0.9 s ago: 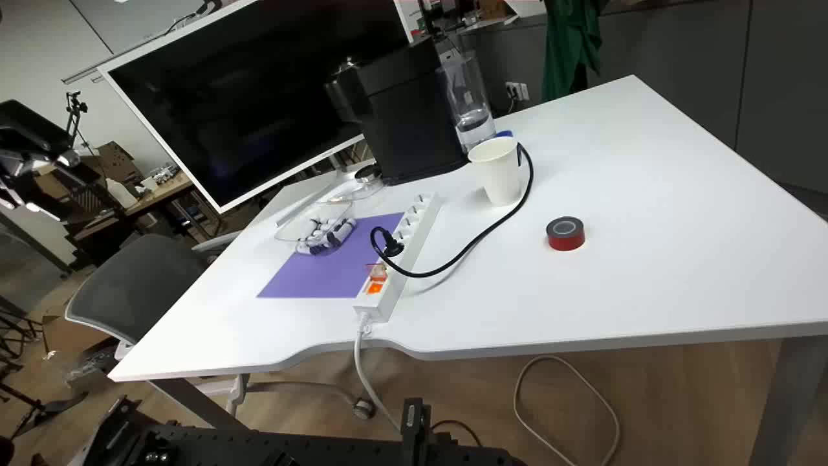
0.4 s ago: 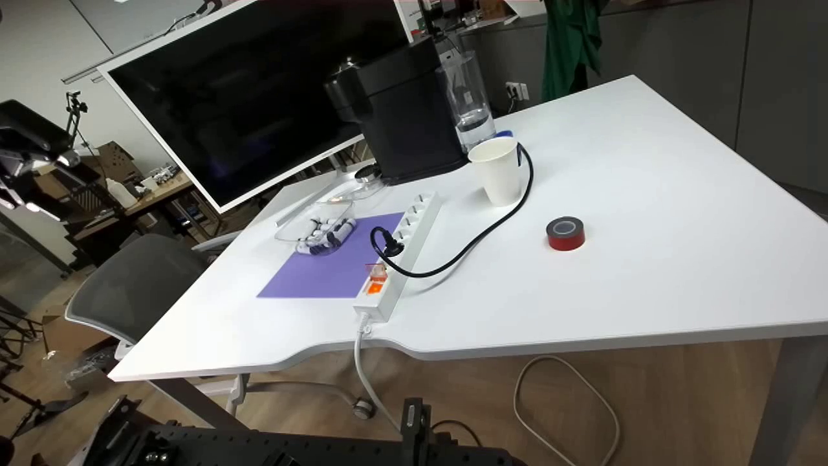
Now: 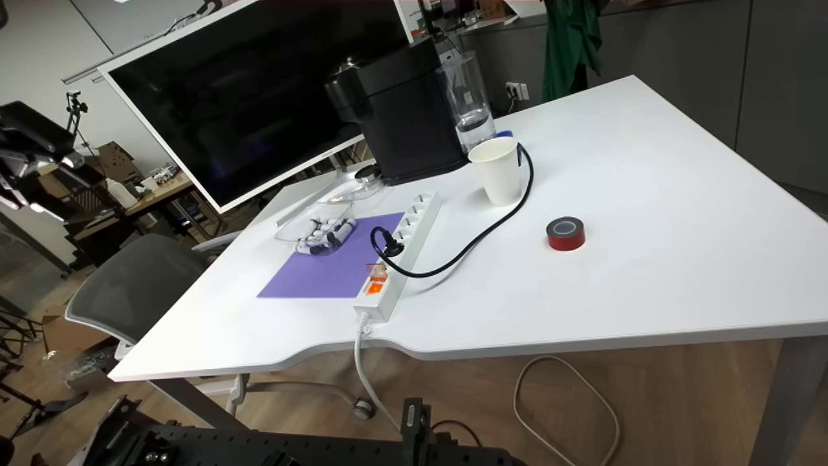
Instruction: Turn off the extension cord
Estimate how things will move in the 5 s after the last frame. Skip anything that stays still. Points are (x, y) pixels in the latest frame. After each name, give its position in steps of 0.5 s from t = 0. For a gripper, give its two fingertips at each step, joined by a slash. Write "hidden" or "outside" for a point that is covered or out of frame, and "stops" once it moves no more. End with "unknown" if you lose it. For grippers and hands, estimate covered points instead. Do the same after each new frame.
gripper: (98, 181)/(72, 213) (183, 181)/(161, 200) (286, 197)/(274, 201) (310, 232)/(309, 232) (314, 241)/(313, 241) (335, 274)/(335, 274) (358, 283)/(357, 283) (373, 286)/(373, 286) stops

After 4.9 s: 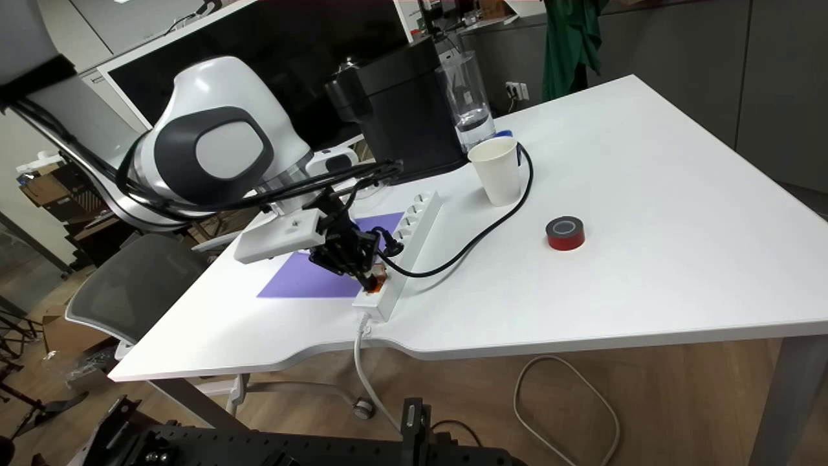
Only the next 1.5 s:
gripper: (374, 285)/(373, 285) (374, 265)/(373, 265) (346, 236)/(328, 240) (320, 207)/(283, 216)

